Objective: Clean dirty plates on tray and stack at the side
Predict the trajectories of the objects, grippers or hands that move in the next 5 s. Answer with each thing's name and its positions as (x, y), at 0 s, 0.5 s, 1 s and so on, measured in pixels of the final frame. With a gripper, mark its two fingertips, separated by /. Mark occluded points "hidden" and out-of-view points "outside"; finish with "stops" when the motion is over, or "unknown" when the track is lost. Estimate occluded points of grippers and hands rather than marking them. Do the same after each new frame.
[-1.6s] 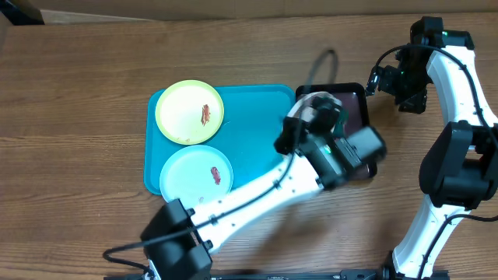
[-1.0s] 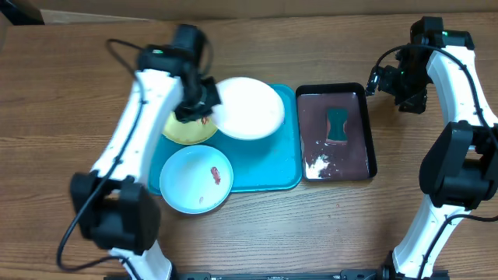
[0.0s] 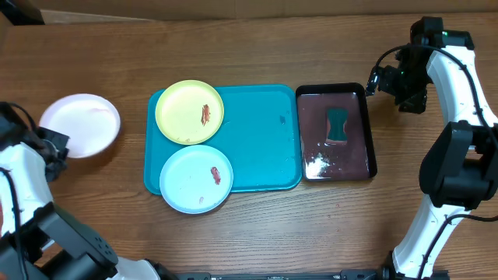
pale pink plate: (79, 126) (99, 127) (110, 129) stops
light blue plate: (196, 179) (196, 179) (196, 179) (196, 179) (196, 179) (196, 179) (196, 179) (197, 179) (204, 177) (224, 162) (248, 149)
robot's left gripper: (63, 156)/(63, 156) (88, 152)/(88, 152) (85, 148)/(97, 130) (153, 153)/(165, 147) (152, 195)/(172, 185) (155, 200)/(175, 189) (159, 200)/(173, 190) (165, 204)/(170, 200) (170, 200)/(171, 200) (194, 161)/(194, 161) (216, 148)/(218, 147)

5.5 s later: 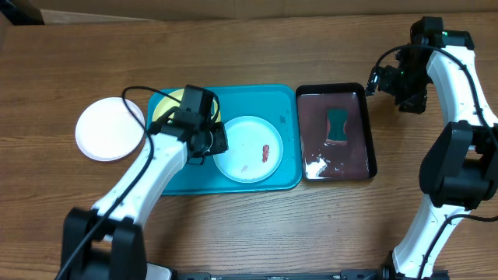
robot's left gripper: (211, 144)/(221, 142) (211, 149)/(220, 148) (217, 150)/(217, 150) (221, 153)/(221, 153) (223, 158)/(225, 158) stops
robot's right gripper: (365, 96)/(398, 109) (365, 96)/(398, 109) (365, 96)/(398, 109) (365, 83)/(398, 96) (349, 115)/(371, 124) (322, 129)/(347, 127) (334, 146)/(340, 146) (328, 131)/(344, 131) (320, 129)/(347, 128) (321, 128)/(345, 128) (324, 130)/(344, 130)

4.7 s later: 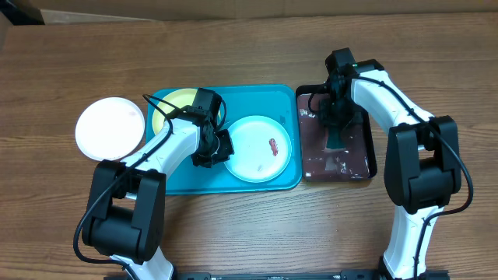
green sponge: (335, 134) (335, 132) (335, 133) (334, 132) (336, 126) (339, 129) (343, 131) (343, 132) (341, 125) (305, 117) (267, 128)
robot's right gripper: (331, 127)/(334, 126) (325, 132)/(344, 132) (326, 135)/(342, 135) (332, 137)/(333, 137) (335, 127)/(335, 126) (337, 129)/(338, 129) (340, 130)/(340, 130) (344, 132)/(345, 132) (339, 134)/(340, 134) (308, 103)/(308, 103) (269, 126)/(269, 126)

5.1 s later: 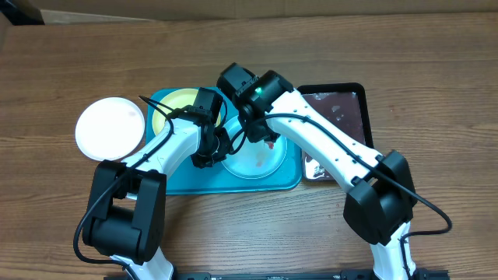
green sponge: (263, 132) (264, 136) (266, 138) (268, 141) (269, 144) (266, 147) (255, 134) (286, 117) (331, 123) (343, 138) (342, 136)
robot's right gripper: (270, 128)/(270, 127) (273, 134)/(273, 134) (280, 131)/(280, 131) (274, 139)/(280, 137) (274, 140)/(274, 140) (266, 146)/(266, 146) (248, 145)/(248, 145) (281, 123)/(281, 123) (338, 125)/(339, 125) (334, 135)/(350, 136) (363, 94)/(397, 105)

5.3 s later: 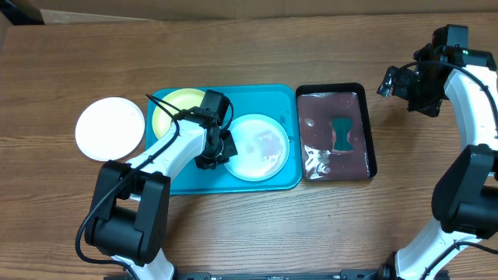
light blue plate: (255, 148) (258, 121) (282, 96) (310, 97) (323, 96) (335, 94) (331, 96) (319, 98) (306, 100) (240, 105) (147, 110)
robot's left gripper: (223, 160)/(223, 160) (223, 121)/(223, 121) (247, 99)/(247, 99) (274, 98)/(274, 98) (302, 89)/(302, 89) (317, 85)/(317, 85) (317, 86)/(317, 86) (308, 93)/(309, 94) (283, 105)/(283, 105) (171, 96)/(171, 96) (80, 137)/(80, 137)

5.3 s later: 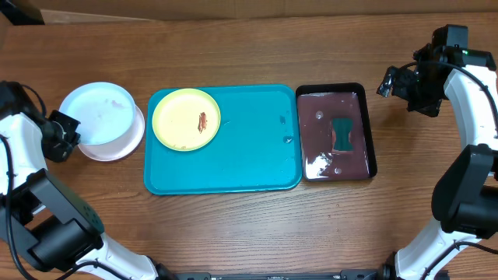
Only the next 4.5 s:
light blue plate: (97, 113) (108, 124) stops
yellow plate: (186, 120) (186, 120) (186, 120) (186, 120) (186, 120) (186, 120) (186, 120) (189, 122) (205, 132) (225, 138)
robot's left gripper: (80, 142)/(80, 142) (85, 151)/(96, 132) (127, 131)/(136, 121) (154, 128)/(162, 124) (151, 128)/(160, 124) (155, 134)/(162, 130) (157, 137)/(163, 134) (158, 139)/(160, 138) (175, 148)/(175, 148) (190, 149)/(200, 144)

